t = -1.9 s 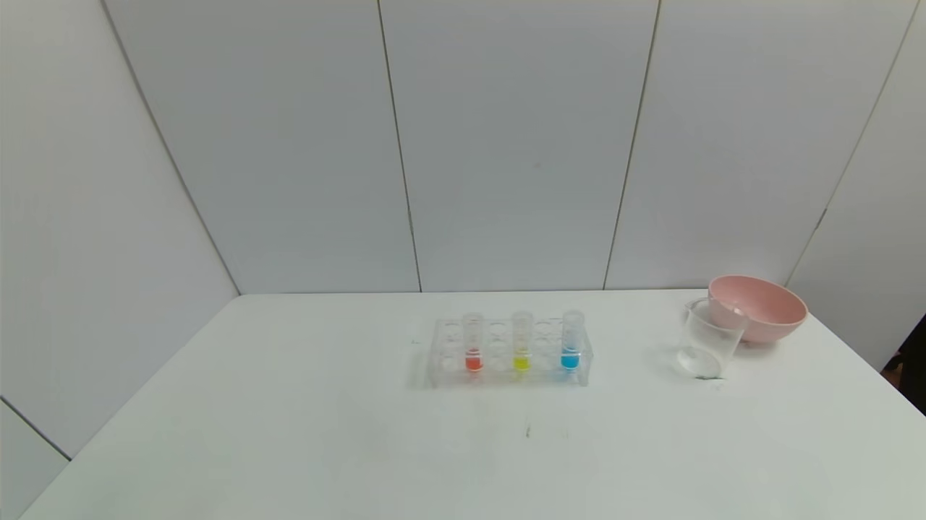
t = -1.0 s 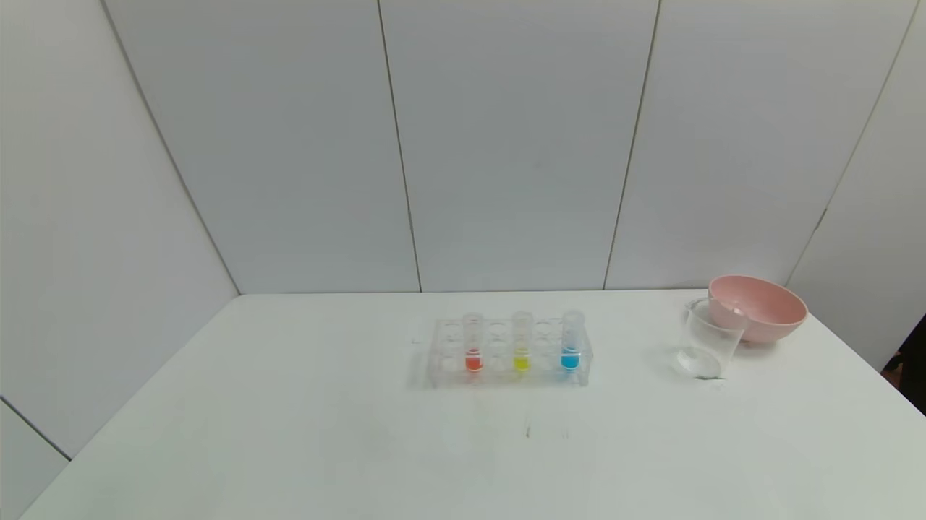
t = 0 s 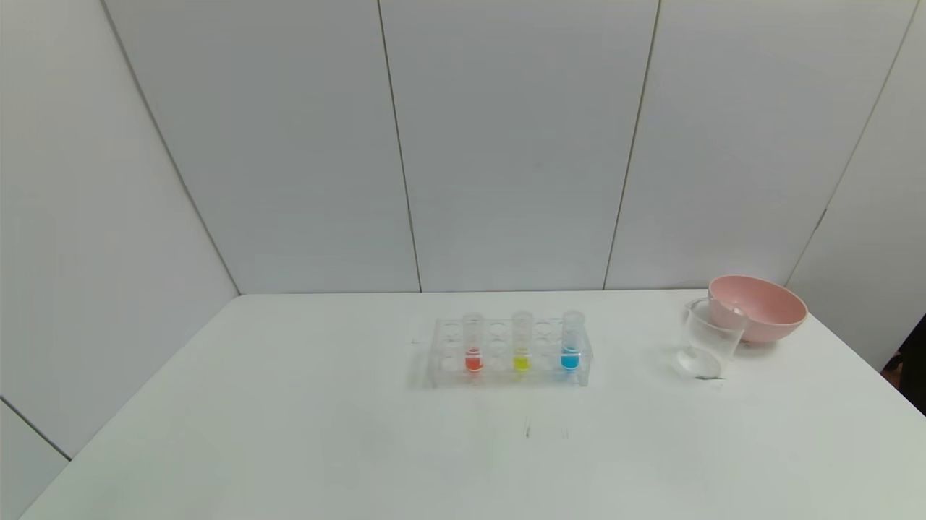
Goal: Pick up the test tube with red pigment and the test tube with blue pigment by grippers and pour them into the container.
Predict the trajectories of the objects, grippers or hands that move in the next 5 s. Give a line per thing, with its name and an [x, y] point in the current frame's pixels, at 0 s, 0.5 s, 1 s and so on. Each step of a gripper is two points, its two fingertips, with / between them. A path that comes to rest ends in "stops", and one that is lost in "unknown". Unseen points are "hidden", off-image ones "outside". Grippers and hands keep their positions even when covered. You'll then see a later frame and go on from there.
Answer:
robot's right gripper: outside [761, 331]/[840, 327] [587, 395]/[663, 372] [499, 438]/[581, 408] [467, 426]/[546, 398] [442, 368]/[512, 351] [434, 343]/[498, 331] [434, 337]/[495, 324] [452, 331]/[484, 325] [458, 330]/[474, 326] [456, 299]/[473, 296]

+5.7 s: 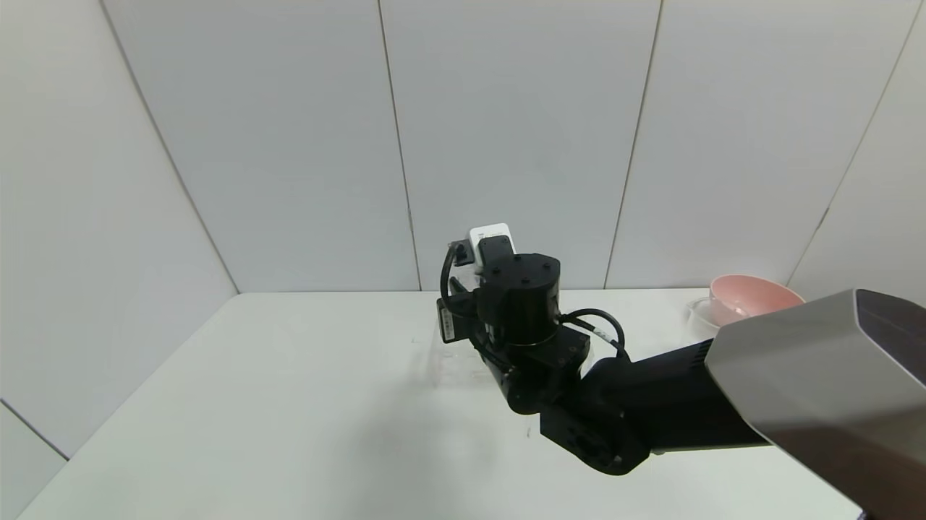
test tube with red pigment: hidden hidden [621, 361] [782, 360] [812, 310] [792, 287] [802, 292] [808, 301] [801, 304] stops
robot's right gripper: [458, 280]/[477, 277] [474, 313]/[492, 307] [588, 347]/[604, 336] [793, 355]/[800, 342] [799, 292]/[808, 282] [772, 276]/[781, 266] [777, 287]/[782, 275] [788, 300]/[791, 288] [772, 305]/[775, 292] stops

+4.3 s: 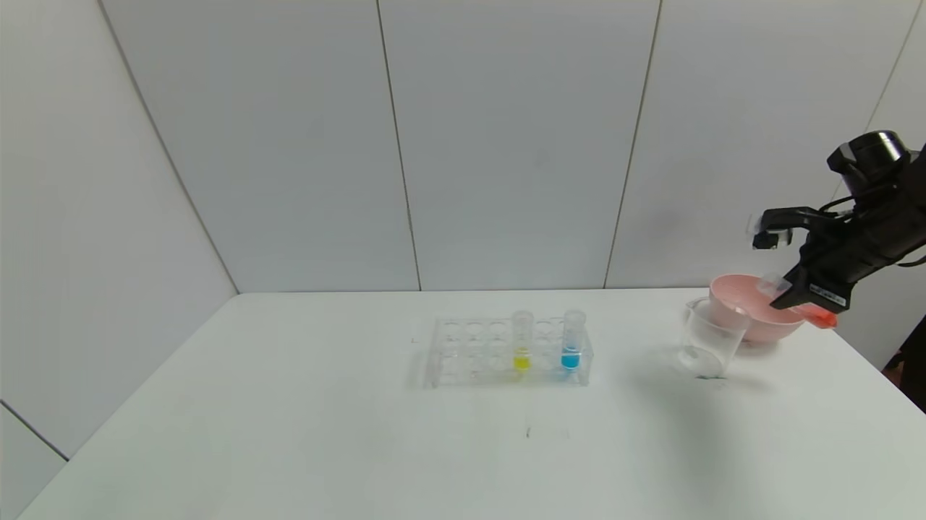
test tube with red pigment: [797, 302] [801, 301] [794, 300] [793, 298] [799, 294] [804, 290] [807, 283] [795, 281] [763, 280] [755, 246] [773, 226]
robot's right gripper: [774, 304]/[777, 290] [779, 304]/[781, 289] [776, 309]/[776, 293] [777, 308]/[777, 292] [773, 306]/[771, 289] [780, 300]/[777, 283] [785, 291]/[781, 274] [784, 288]/[780, 271] [740, 285]/[743, 270] [724, 249]/[730, 240] [754, 196]/[765, 194]

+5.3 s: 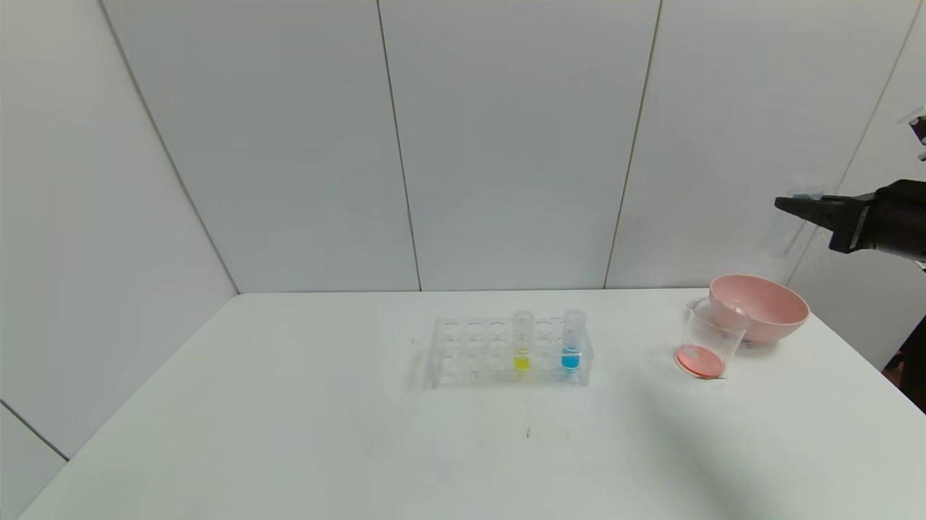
test tube with red pigment: [791, 224] [793, 225] [785, 238] [781, 277] [783, 305] [772, 310] [764, 312] stops
robot's right gripper: [781, 201]/[794, 199] [781, 215]/[794, 213] [777, 221]/[791, 220] [761, 243]/[783, 242] [751, 245]/[790, 243] [742, 261]/[791, 259] [712, 310]/[783, 309] [662, 349]/[747, 347] [591, 359]/[671, 354] [564, 378]/[639, 371] [550, 359]/[621, 354]

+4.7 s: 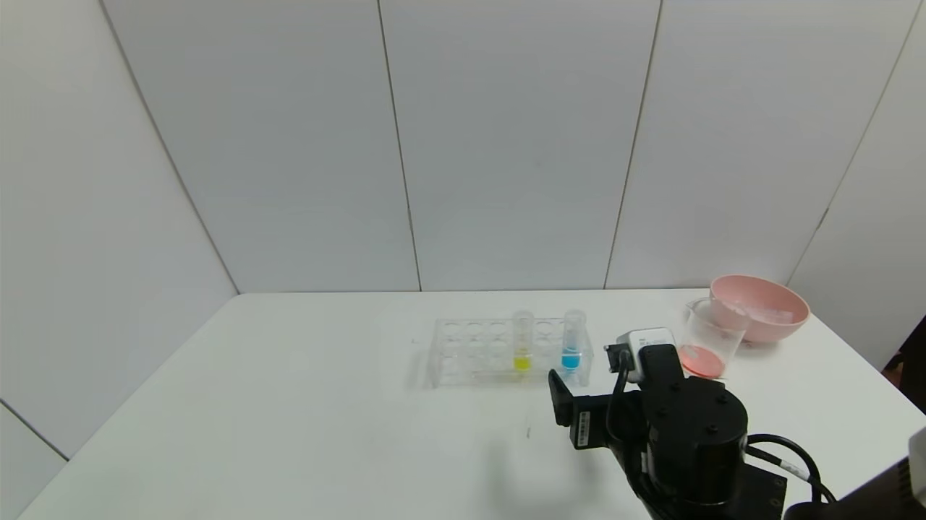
test tube with blue pigment: [572, 344] [572, 344] [572, 344] [572, 344] [572, 344] [572, 344] hidden hidden [600, 306] [720, 322] [858, 341]
robot's right gripper: [558, 373]/[631, 367] [546, 339]/[613, 333] [540, 329]/[602, 324] [541, 325]/[603, 320] [560, 324]/[591, 321] [566, 323]/[583, 322] [568, 313]/[584, 311] [573, 286]/[590, 284] [579, 281]/[597, 279] [647, 310]/[663, 305] [834, 322]/[846, 314]

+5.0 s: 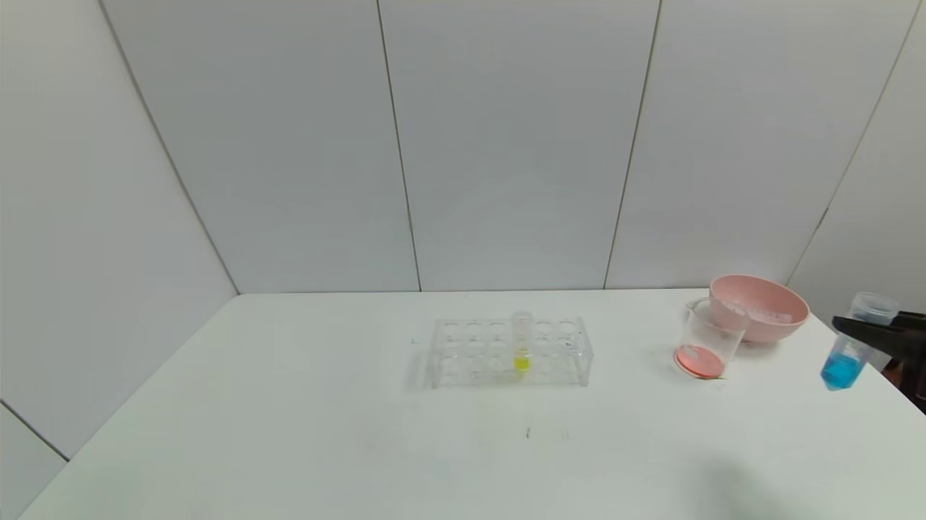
test tube with blue pigment: [858, 341] [860, 312] [850, 294] [829, 291] [820, 288] [813, 291] [810, 300] [807, 308] [804, 309] [802, 308] [802, 300]
robot's right gripper: [834, 322]/[846, 314] [876, 303]/[890, 295] [825, 274]/[837, 266] [800, 276]/[807, 264] [783, 281]/[788, 268] [778, 290]/[782, 276] [777, 305]/[780, 290] [777, 312]/[779, 297] [777, 314]/[777, 298] stops

